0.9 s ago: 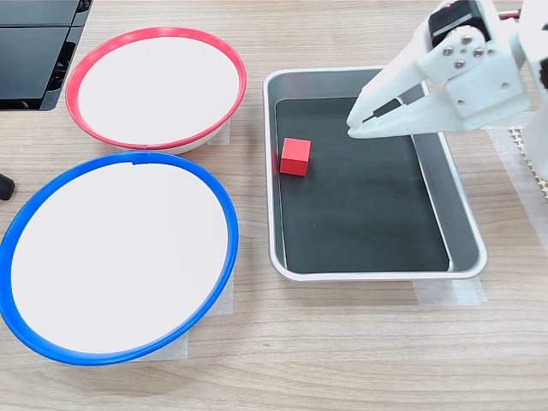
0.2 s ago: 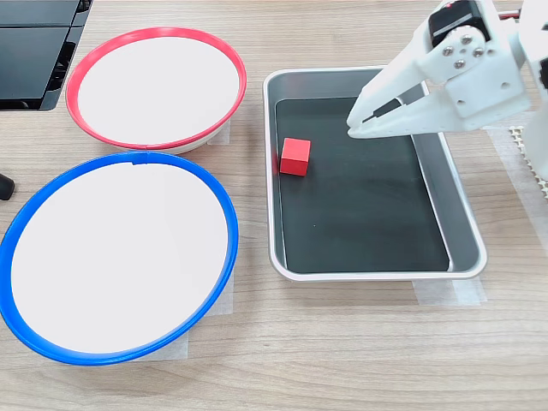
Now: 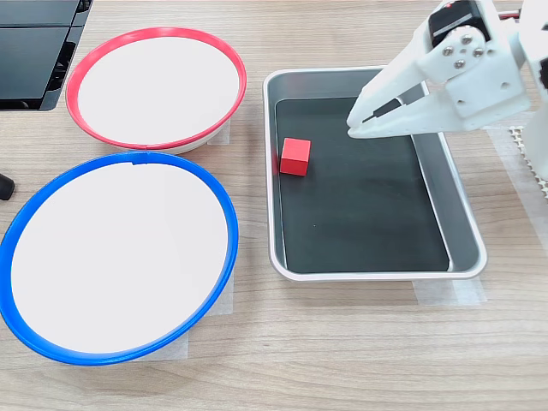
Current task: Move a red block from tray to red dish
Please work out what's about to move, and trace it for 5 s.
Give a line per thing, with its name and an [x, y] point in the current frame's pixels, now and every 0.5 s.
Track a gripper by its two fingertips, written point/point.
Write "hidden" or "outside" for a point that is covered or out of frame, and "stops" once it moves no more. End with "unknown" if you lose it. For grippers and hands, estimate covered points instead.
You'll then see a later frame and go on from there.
red block: [295, 157] [295, 157] [295, 157] [295, 157] [276, 149] [227, 128] [178, 108] [148, 96] stops
white robot gripper: [349, 134]/[348, 123] [349, 135]/[348, 125] [320, 71]/[326, 63] [305, 140]/[309, 111] [275, 167]/[278, 128] [224, 131]/[228, 99] [173, 96]/[179, 70] [186, 69]/[186, 52] [290, 103]/[287, 92] [341, 130]/[337, 119] [349, 132]/[345, 121]

